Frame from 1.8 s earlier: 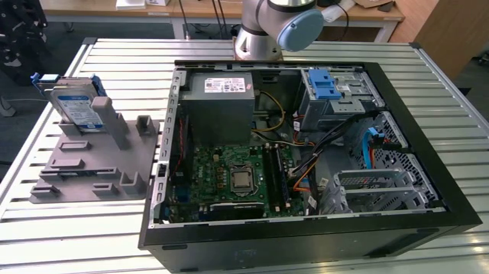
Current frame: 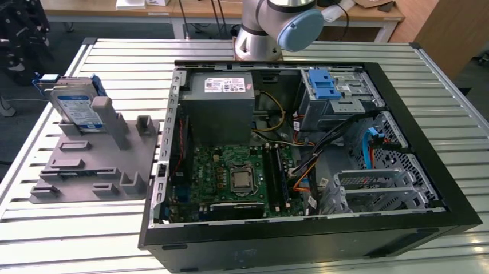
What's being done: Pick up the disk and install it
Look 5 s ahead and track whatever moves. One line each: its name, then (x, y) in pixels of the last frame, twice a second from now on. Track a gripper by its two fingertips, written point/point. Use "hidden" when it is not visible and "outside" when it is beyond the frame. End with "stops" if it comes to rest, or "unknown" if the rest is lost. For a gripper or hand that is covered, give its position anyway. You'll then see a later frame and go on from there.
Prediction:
gripper: (50, 63)/(34, 80) (52, 67)/(38, 84) (53, 69)/(39, 86) (55, 73)/(41, 90) (57, 77)/(44, 94) (59, 82)/(48, 96) stops

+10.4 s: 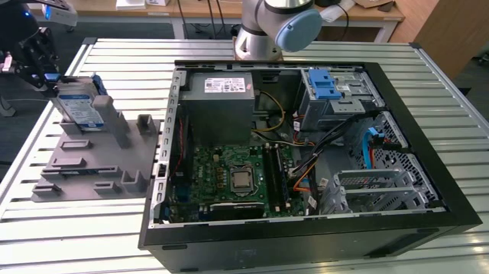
gripper: (60, 86)/(53, 98) (60, 87)/(53, 99) (60, 88)/(54, 98) (60, 89)/(54, 98) (60, 89)/(54, 98) (59, 88)/(54, 98) (58, 87)/(52, 96) (56, 84)/(50, 93) (54, 81)/(49, 91) stops

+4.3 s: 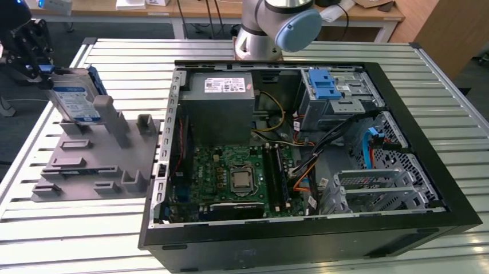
gripper: (54, 81)/(48, 90) (54, 80)/(48, 89) (53, 79)/(47, 89) (53, 79)/(47, 88) (53, 78)/(47, 88) (52, 78)/(46, 87) (52, 78)/(46, 87) (52, 77)/(46, 86) (51, 77)/(45, 86) (48, 72)/(42, 81) (48, 71)/(41, 80)

